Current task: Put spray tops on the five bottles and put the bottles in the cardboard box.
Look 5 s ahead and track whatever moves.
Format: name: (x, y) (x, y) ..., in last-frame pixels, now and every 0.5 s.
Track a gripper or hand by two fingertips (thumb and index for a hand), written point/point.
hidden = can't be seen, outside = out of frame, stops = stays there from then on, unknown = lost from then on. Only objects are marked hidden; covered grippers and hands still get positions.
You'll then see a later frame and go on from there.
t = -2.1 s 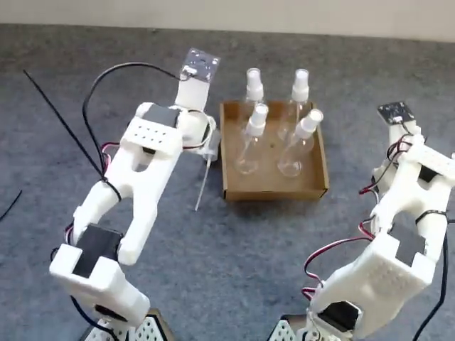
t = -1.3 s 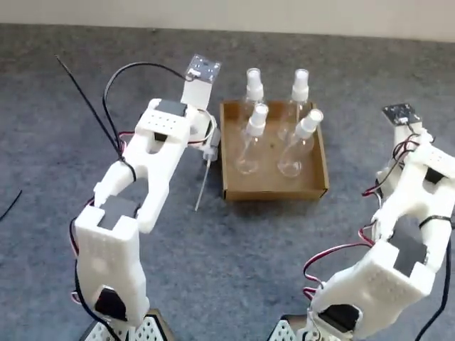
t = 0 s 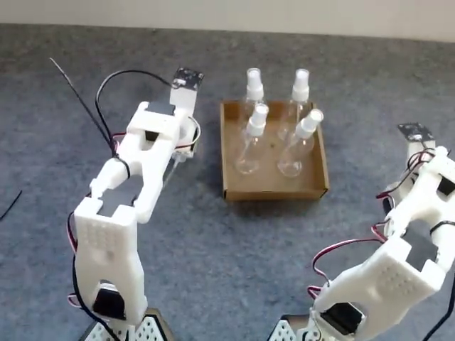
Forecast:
clear plastic bottle: hidden (405, 195) (402, 195) hidden hidden hidden hidden (304, 160) (259, 179) (239, 184) (240, 185)
white spray top: (178, 159) (176, 161) (169, 163) (169, 163) (169, 163) (169, 163) (162, 151) (137, 121) (171, 84) (209, 71) (232, 72)
left gripper: (173, 148)/(191, 152) (171, 149)/(188, 153) (166, 151)/(181, 156) (166, 151)/(181, 156) (166, 151)/(181, 156) (166, 151)/(181, 156) (158, 133)/(175, 137) (132, 95)/(157, 98) (163, 61)/(199, 67) (201, 48)/(236, 56) (223, 51)/(257, 58)
right gripper: (387, 207)/(418, 202) (387, 206)/(419, 206) (382, 205)/(414, 207) (384, 201)/(413, 204) (381, 197)/(408, 200) (378, 195)/(404, 199) (383, 166)/(413, 168) (311, 146)/(345, 142) (235, 177)/(270, 165) (216, 184)/(251, 168) (217, 184)/(252, 166)

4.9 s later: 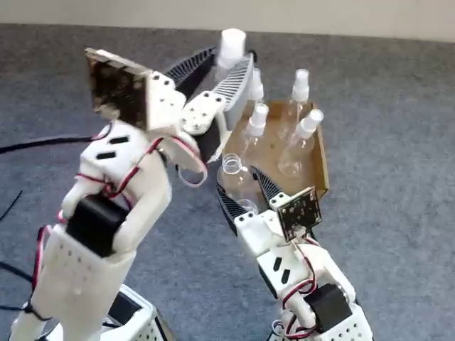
clear plastic bottle: (240, 185) (240, 185) (240, 185) (241, 185) (241, 185) (241, 185) (248, 170) (220, 146) (188, 139) (191, 152) (254, 153)
white spray top: (228, 67) (248, 89) (245, 124) (236, 153) (235, 163) (236, 163) (242, 144) (206, 116) (169, 109) (181, 127) (253, 130)
left gripper: (218, 47)/(253, 53) (243, 70)/(273, 79) (240, 105)/(267, 115) (225, 128)/(259, 144) (218, 124)/(244, 136) (216, 119)/(233, 126) (165, 133)/(195, 139) (144, 160)/(183, 170) (159, 168)/(198, 188) (162, 164)/(199, 188) (158, 165)/(197, 182)
right gripper: (217, 184)/(252, 166) (217, 184)/(252, 166) (218, 183)/(253, 166) (218, 183)/(254, 166) (218, 182)/(254, 166) (218, 181)/(254, 166) (225, 164)/(263, 151) (193, 141)/(232, 127) (161, 137)/(198, 121) (165, 149)/(206, 133) (233, 148)/(272, 140)

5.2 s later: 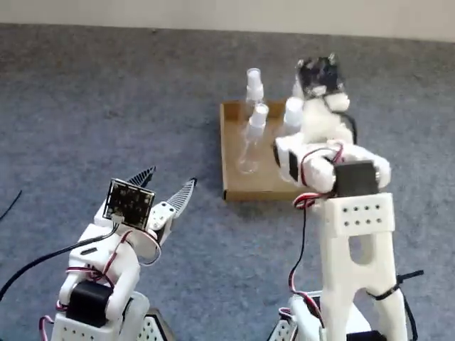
clear plastic bottle: (291, 149) (286, 170) (279, 163) (277, 166) (277, 167) (277, 168) (276, 168) (279, 169) (282, 170) (286, 170) (286, 170)
white spray top: (293, 125) (288, 151) (282, 143) (279, 148) (279, 149) (279, 148) (277, 150) (280, 152) (285, 153) (290, 155) (290, 155)
left gripper: (156, 167)/(196, 179) (157, 168)/(196, 179) (157, 168)/(196, 179) (157, 167)/(196, 179) (157, 167)/(196, 179) (157, 167)/(196, 179) (157, 167)/(196, 179) (152, 167)/(190, 176) (140, 166)/(173, 170) (127, 165)/(156, 163) (100, 186)/(117, 185)
right gripper: (274, 143)/(310, 141) (269, 162)/(303, 158) (262, 152)/(296, 148) (259, 159)/(293, 154) (259, 160)/(293, 156) (259, 161)/(295, 156) (256, 163)/(298, 156) (262, 160)/(306, 153) (278, 150)/(322, 146) (293, 141)/(338, 139) (288, 203)/(316, 198)

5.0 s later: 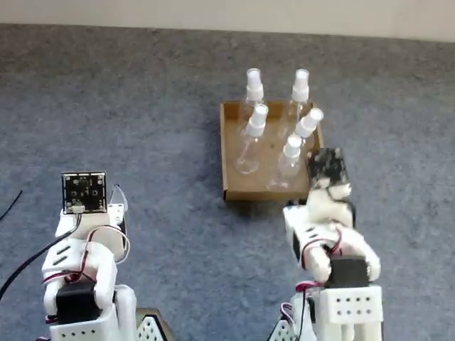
left gripper: (100, 186)/(117, 185) (107, 199)/(121, 197) (81, 221)/(92, 218) (63, 239)/(73, 234) (57, 242)/(67, 237) (97, 224)/(107, 223) (100, 231)/(110, 230) stops
right gripper: (288, 203)/(316, 198) (282, 226)/(295, 217) (298, 236)/(310, 231) (318, 242)/(328, 240) (336, 245)/(346, 245) (296, 247)/(304, 240) stops

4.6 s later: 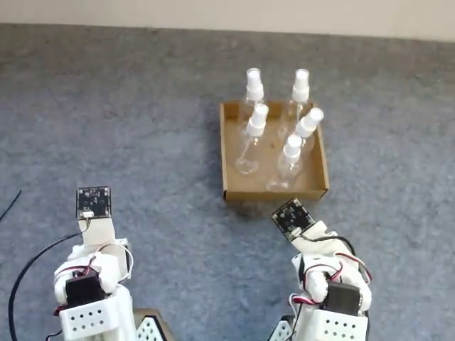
clear plastic bottle: (286, 170) (286, 170) (286, 170) (286, 170) (286, 170) hidden hidden (293, 178) (294, 173) stops
clear plastic bottle: (250, 119) (250, 119) (250, 119) (250, 119) (250, 119) hidden hidden hidden (260, 116) stops
clear plastic bottle: (293, 119) (293, 119) (293, 119) (293, 119) (293, 119) (293, 119) (293, 119) (293, 117) (289, 104) stops
clear plastic bottle: (250, 151) (250, 151) (250, 151) (250, 151) (250, 151) (250, 151) hidden hidden (239, 129) (239, 154) (245, 150)
clear plastic bottle: (296, 153) (296, 153) (296, 153) (296, 153) (296, 153) hidden hidden (300, 142) (283, 146) (283, 148) (282, 150)
white spray top: (290, 155) (290, 155) (290, 155) (290, 155) (290, 155) hidden hidden hidden hidden hidden (222, 221)
white spray top: (299, 94) (299, 94) (299, 94) (299, 94) (299, 94) (299, 94) (308, 86) (321, 71) (412, 71) (348, 187) (331, 182)
white spray top: (255, 129) (255, 129) (255, 129) (255, 129) (255, 129) hidden hidden hidden hidden (198, 231) hidden
white spray top: (305, 131) (305, 131) (305, 131) (305, 131) (305, 131) (305, 131) (313, 117) (326, 94) (418, 78) (356, 202) (339, 202)
hand on the left: outside outside outside outside outside (323, 149)/(269, 60) (303, 135)/(266, 64) (269, 110)/(261, 72) (196, 39)/(165, 6) (225, 190)/(198, 165) (250, 178)/(220, 140)
hand on the right: outside outside outside outside outside (327, 148)/(296, 55) (322, 118)/(304, 55) (314, 67)/(318, 55) (416, 64)/(409, 51) (343, 171)/(347, 157) (322, 143)/(322, 117)

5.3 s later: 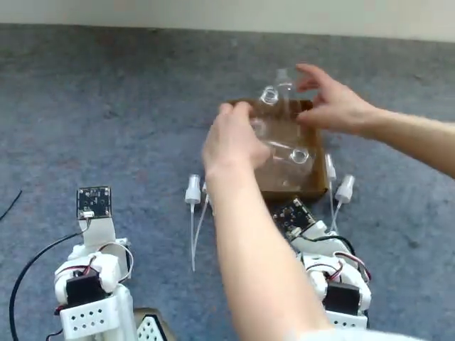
cardboard box: (274, 151) (274, 151) (274, 151) (274, 151) (274, 151) (258, 128) (246, 113) (246, 114) (247, 116) (248, 119) (249, 121)
clear plastic bottle: (293, 171) (291, 170) (293, 172) (291, 171) hidden hidden hidden (249, 210) stops
clear plastic bottle: (264, 117) (255, 105) (196, 210) hidden (209, 238) stops
clear plastic bottle: (287, 104) (300, 92) (313, 135) (378, 155) (348, 176) (317, 186) (291, 190) (296, 195) (305, 196) stops
clear plastic bottle: (252, 146) hidden (164, 198) hidden (175, 195) (171, 195) stops
clear plastic bottle: (282, 152) (281, 150) (293, 153) (346, 157) (317, 181) (288, 192) hidden (277, 198) stops
white spray top: (219, 217) (220, 222) hidden (226, 226) hidden hidden (223, 229) hidden hidden (224, 227) (224, 227)
hand on the left: (271, 151)/(245, 107) (270, 103)/(246, 78) (191, 176)/(156, 149) (212, 176)/(158, 144) (232, 134)/(185, 116) (225, 104)/(185, 80) (246, 141)/(196, 106) (254, 177)/(206, 147) outside outside outside
hand on the right: (299, 118)/(297, 67) (289, 89)/(299, 63) (294, 160)/(288, 125) (346, 164)/(349, 150) (319, 183)/(317, 187) (288, 191)/(299, 187) (317, 186)/(327, 161) (324, 165)/(318, 140) outside outside outside

